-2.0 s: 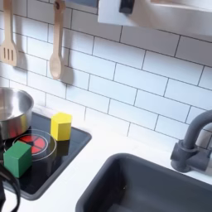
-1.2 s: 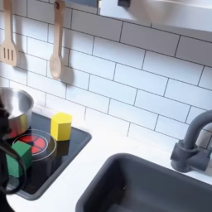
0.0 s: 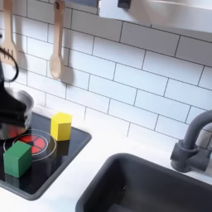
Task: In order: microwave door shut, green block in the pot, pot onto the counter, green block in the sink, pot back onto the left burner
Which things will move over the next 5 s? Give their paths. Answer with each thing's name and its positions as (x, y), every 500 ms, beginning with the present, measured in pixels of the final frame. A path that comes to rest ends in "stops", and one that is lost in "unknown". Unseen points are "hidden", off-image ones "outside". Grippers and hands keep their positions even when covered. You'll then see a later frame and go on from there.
gripper: outside outside (0, 42) (2, 18) (7, 2) outside outside outside outside outside outside

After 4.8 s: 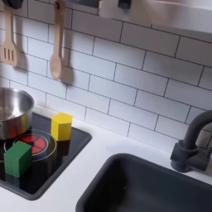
white microwave door: (161, 13) (161, 13) (161, 13) (161, 13) (161, 13) (161, 13) (162, 12) (164, 10) (167, 9) (169, 8) (171, 8)
gripper: outside (5, 17) (12, 51) (70, 81) (132, 100) (170, 90) (170, 76) (157, 59) (155, 45) (154, 37) (154, 38)

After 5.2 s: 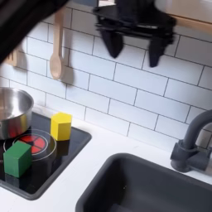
gripper: (140, 44) (78, 62) (37, 90) (30, 104) (23, 114) (21, 126) (16, 133) (17, 141) (20, 150) (18, 154) (18, 161)

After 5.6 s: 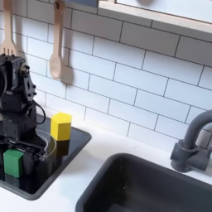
green block: (18, 159) (15, 157) (11, 143) (8, 119) (1, 99) (2, 105) (2, 111) (3, 114) (4, 116) (16, 125) (26, 134)
steel pot: (10, 113) (10, 113) (10, 113) (10, 113) (10, 113) (10, 113) (10, 113) (10, 113) (10, 113) (18, 122) (24, 131)
gripper: (18, 160) (19, 160) (16, 144) (13, 107) (4, 94) outside (0, 96) (3, 104) (6, 106) (18, 121) (26, 128)

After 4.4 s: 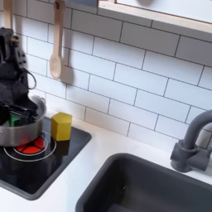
green block: (14, 123) (24, 132) (37, 141) (54, 149) (70, 157) (71, 157) (71, 157) (71, 157) (71, 157) (72, 156) (74, 153)
steel pot: (17, 120) (22, 129) (31, 139) (44, 148) (58, 157) (61, 159) stops
yellow pentagonal block: (61, 127) (62, 127) (66, 128) hidden hidden hidden (77, 128) (77, 128) (77, 128) (77, 128) hidden
gripper: (13, 119) (24, 127) (36, 134) (50, 142) (70, 153) (72, 153) (62, 143) (63, 137) (66, 140) (66, 142) (71, 147)

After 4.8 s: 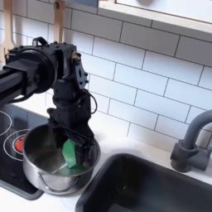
green block: (74, 153) (74, 153) (72, 151) (71, 150) (69, 150) (66, 152) (66, 152) (66, 152) (66, 152) (67, 153) (64, 143)
gripper: (72, 147) (71, 147) (68, 145) (66, 138) (65, 137) (66, 135) (67, 137) (67, 144) (66, 148) (66, 148) (64, 141)

